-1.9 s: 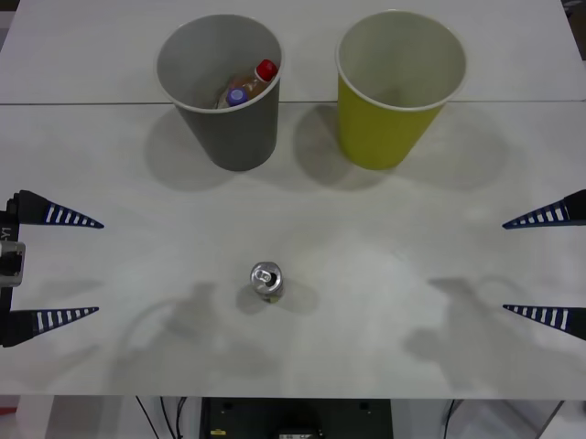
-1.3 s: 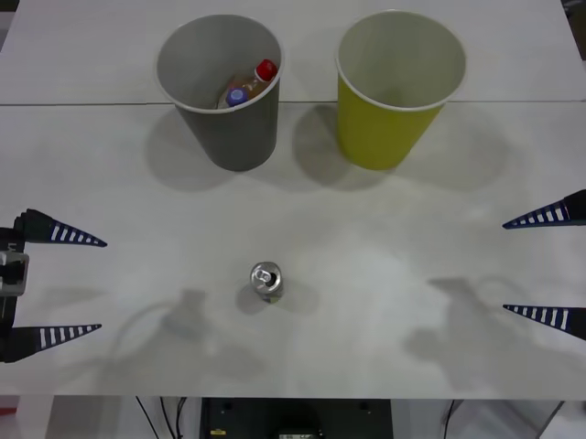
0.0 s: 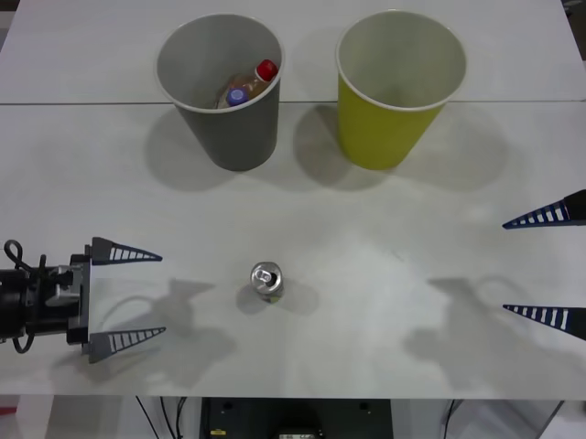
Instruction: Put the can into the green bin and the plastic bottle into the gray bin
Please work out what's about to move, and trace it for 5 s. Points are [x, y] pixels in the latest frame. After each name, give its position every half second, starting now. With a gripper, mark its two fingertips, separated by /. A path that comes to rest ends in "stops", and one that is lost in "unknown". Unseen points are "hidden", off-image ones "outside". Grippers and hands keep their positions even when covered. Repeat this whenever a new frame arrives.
dark drink can with silver top: [267, 282] [267, 282] [267, 282] [267, 282] [267, 282] [267, 282] [268, 281] [260, 270] [259, 252] [264, 225] [281, 172]
robot's left gripper: [164, 328]/[160, 263] [204, 320]/[196, 260] [247, 316]/[234, 258] [275, 312]/[261, 255] [290, 307]/[275, 251] [290, 293]/[283, 264] [287, 280]/[286, 276] [276, 270]/[276, 267] [275, 251]/[274, 247] [277, 228]/[275, 224] [296, 175]/[295, 171]

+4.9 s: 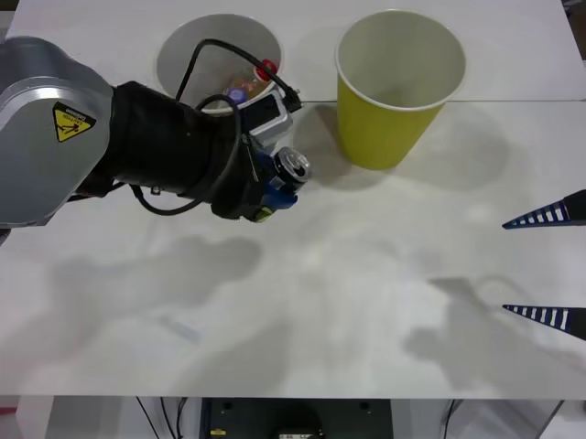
dark drink can with silver top: [277, 185] [302, 95] [349, 59] [393, 25] [411, 33] [389, 122] [386, 120] [383, 119] stops
robot's left gripper: [291, 185]/[290, 181] [319, 91]/[317, 87] [371, 25]/[368, 22] [410, 16]/[406, 13] [434, 16]/[418, 4] [443, 39]/outside [376, 43]/[335, 0] [297, 84]/[266, 31] [231, 149]/[212, 84] [170, 222]/[168, 148] [134, 287]/[140, 209]

